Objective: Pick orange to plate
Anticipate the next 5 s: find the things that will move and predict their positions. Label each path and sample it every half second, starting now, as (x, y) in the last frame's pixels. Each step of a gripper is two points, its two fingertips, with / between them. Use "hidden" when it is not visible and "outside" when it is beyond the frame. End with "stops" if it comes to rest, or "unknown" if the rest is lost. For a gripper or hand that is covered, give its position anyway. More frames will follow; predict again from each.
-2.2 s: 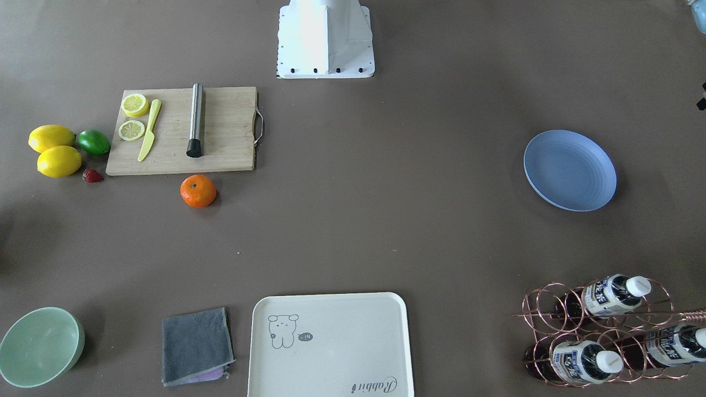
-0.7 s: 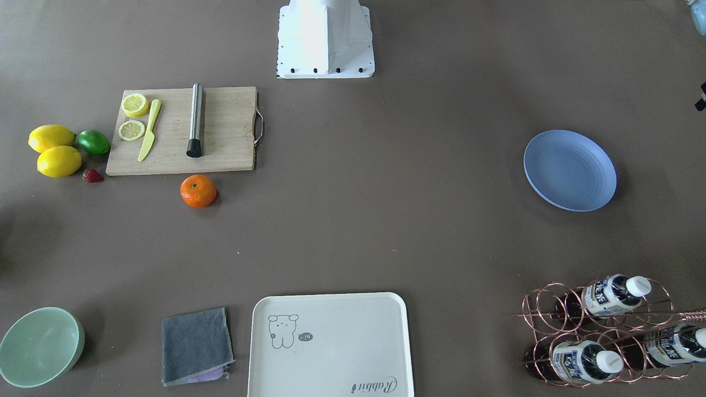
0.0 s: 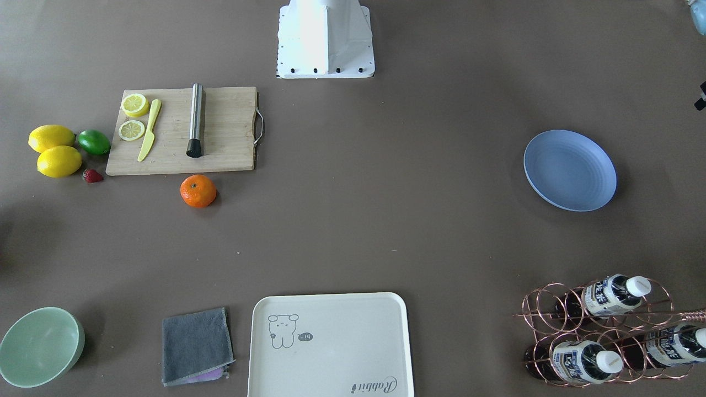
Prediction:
blue plate: (570, 170) (570, 170) (570, 170) (570, 170) (570, 170) (564, 171) (554, 173) (512, 169) (453, 162) (394, 157) (350, 153)
robot's left gripper: outside/(699, 109) outside/(691, 120) (677, 144)/(647, 142) (639, 160)/(610, 160) (627, 169)/(600, 168) (618, 174)/(602, 174) (600, 171)/(599, 170) (563, 164)/(562, 164) (495, 149)/(495, 149) (432, 143)/(431, 143) (385, 140)/(384, 140)
robot's right gripper: outside outside outside outside outside outside outside outside (68, 159)/(21, 175) (180, 153)/(134, 164) (218, 151)/(174, 160)

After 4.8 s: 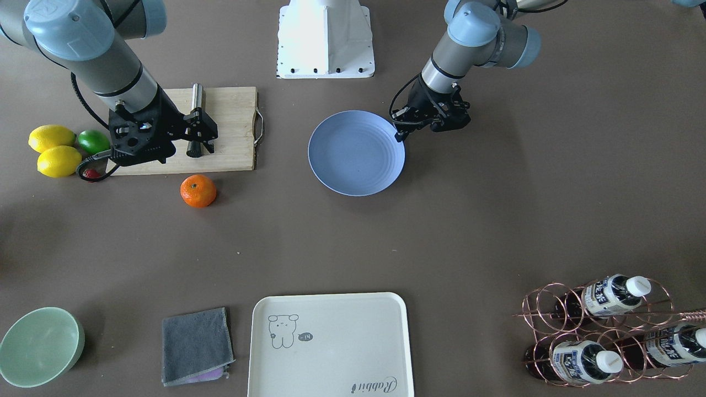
blue plate: (356, 153) (340, 153) (325, 153) stops
orange: (199, 191) (199, 191) (199, 191) (199, 191) (200, 191) (202, 191) (218, 180) (256, 167) (296, 153) (328, 142) (328, 142)
robot's left gripper: (399, 140)/(398, 140) (371, 136)/(370, 136) (372, 135)/(364, 136) (380, 132)/(354, 136) (380, 133)/(354, 137) (380, 133)/(354, 137) (381, 133)/(355, 137) (414, 140)/(387, 142) (442, 147)/(414, 149) stops
robot's right gripper: (210, 150)/(166, 159) (221, 159)/(178, 167) (217, 182)/(174, 190) (212, 198)/(171, 206) (218, 193)/(178, 199) (216, 189)/(180, 195) (230, 179)/(200, 185) (305, 150)/(275, 155) (339, 141)/(311, 144) (342, 144)/(314, 147) (335, 147)/(298, 151)

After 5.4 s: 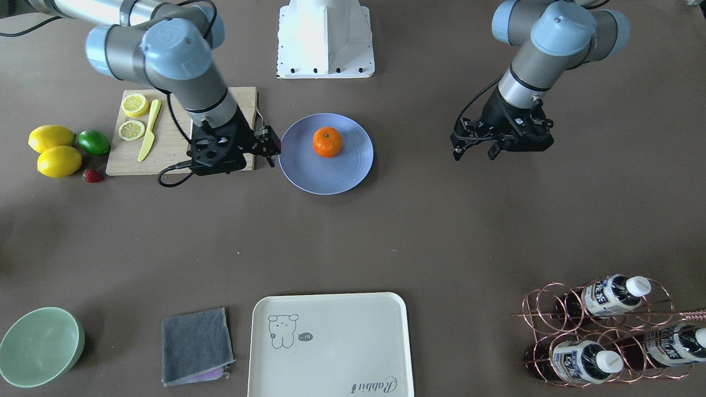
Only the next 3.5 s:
robot's left gripper: (491, 158)/(458, 158) (601, 149)/(568, 146) (703, 124)/(665, 124) outside/(684, 118) outside/(686, 120) outside/(687, 124) outside/(695, 124) outside/(697, 125)
robot's right gripper: (264, 166)/(223, 173) (90, 187)/(41, 200) outside outside outside stops

